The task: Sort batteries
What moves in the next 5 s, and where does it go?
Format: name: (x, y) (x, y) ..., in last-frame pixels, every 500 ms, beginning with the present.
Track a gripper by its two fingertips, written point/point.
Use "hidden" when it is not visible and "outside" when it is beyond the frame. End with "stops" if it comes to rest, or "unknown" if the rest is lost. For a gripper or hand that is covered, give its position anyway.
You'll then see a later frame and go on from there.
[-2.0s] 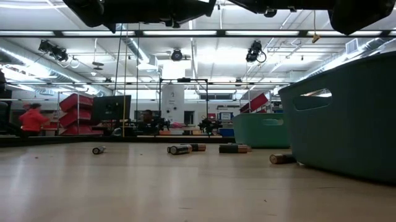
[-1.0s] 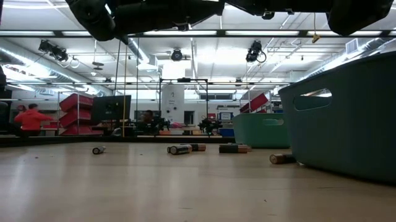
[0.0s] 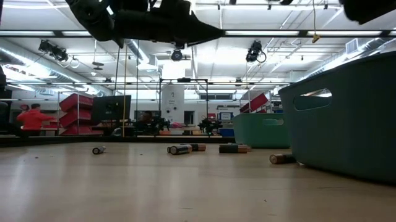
robot's left gripper: (220, 35)/(223, 33) (219, 27)/(222, 24) (219, 17)/(222, 13) (218, 10)/(221, 5) (219, 14)/(222, 9) (220, 24)/(223, 19) (211, 66)/(211, 62) (182, 106)/(182, 106) (187, 102)/(188, 102) (193, 130)/(195, 132) (191, 138)/(192, 141)
robot's right gripper: outside outside outside (377, 28)/(371, 34) outside outside outside/(395, 84) (336, 3)/(325, 12) (291, 7)/(288, 10) (288, 11)/(286, 15) (288, 10)/(286, 14)

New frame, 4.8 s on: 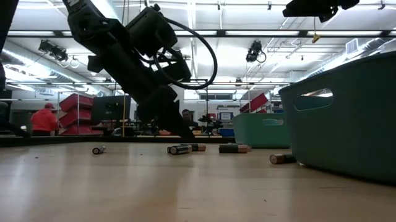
black and copper battery: (193, 147) (193, 147) (201, 138) (210, 129) (218, 120) (235, 52) hidden hidden hidden hidden hidden
black and copper battery: (181, 149) (181, 149) (185, 150) (189, 150) stops
robot's left gripper: (191, 137)/(193, 139) (193, 138)/(195, 140) (192, 148)/(194, 151) (195, 146)/(195, 147) (218, 119)/(219, 119) (237, 49)/(238, 49) outside outside outside outside outside
robot's right gripper: (288, 11)/(286, 14) (288, 10)/(286, 13) (288, 10)/(286, 14) (288, 10)/(286, 13) (286, 11)/(284, 15) outside/(254, 0) outside outside outside outside outside

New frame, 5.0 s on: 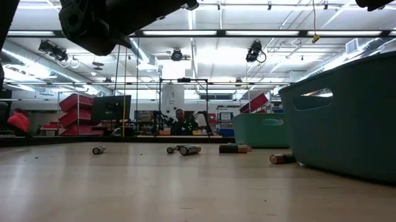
robot's left gripper: outside outside (235, 8)/(241, 0) (223, 38)/(234, 35) (192, 53)/(205, 58) (193, 55)/(206, 61) (196, 65)/(209, 69) (185, 48)/(196, 53) (188, 106)/(192, 109) (183, 141)/(186, 147) (177, 157)/(177, 158)
robot's right gripper: outside outside outside outside (376, 25)/(368, 32) outside (390, 25)/(374, 40) outside (281, 8)/(281, 9) (280, 10)/(280, 11) (275, 6)/(275, 6)

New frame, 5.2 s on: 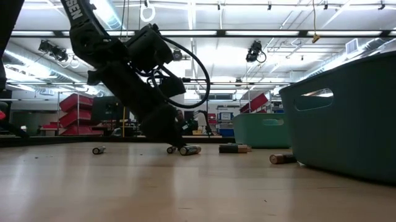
dark battery: (184, 148) hidden hidden hidden hidden hidden hidden hidden (283, 17) (361, 46) hidden
robot's left gripper: (181, 154)/(182, 154) (199, 115)/(199, 115) (224, 26)/(224, 26) outside outside outside outside (221, 9)/(224, 8) (216, 55)/(222, 58) (210, 53)/(217, 55) (207, 52)/(215, 54)
robot's right gripper: outside outside outside outside outside outside outside outside outside (337, 40)/(334, 42) outside

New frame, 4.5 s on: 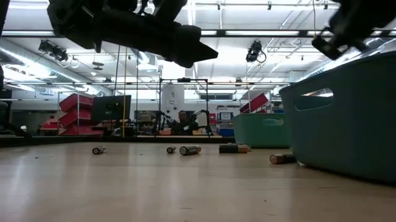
black and copper battery: (191, 150) (191, 150) (191, 150) (191, 150) (191, 150) (191, 150) (191, 150) (191, 150) (194, 150) (197, 146) (199, 130)
robot's left gripper: (210, 53)/(217, 55) (207, 52)/(215, 54) (209, 46)/(217, 45) (209, 32)/(216, 28) (206, 41)/(213, 38) (186, 95)/(191, 97) (185, 134)/(191, 138) (184, 150)/(191, 156) (182, 154)/(187, 158) (186, 153)/(187, 154) (202, 113)/(203, 114)
robot's right gripper: (337, 40)/(334, 42) outside outside outside (385, 72)/(370, 82) (298, 54)/(293, 58) (266, 23)/(267, 24) (265, 21)/(268, 22) stops

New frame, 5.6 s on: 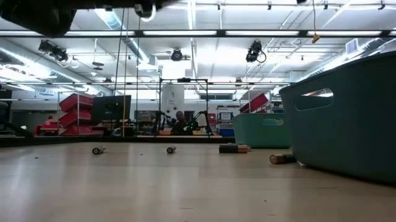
robot's left gripper: outside outside outside outside outside outside outside (207, 18)/(214, 13) (187, 38)/(197, 36) stops
robot's right gripper: outside outside outside outside outside outside outside outside outside/(298, 0) outside outside

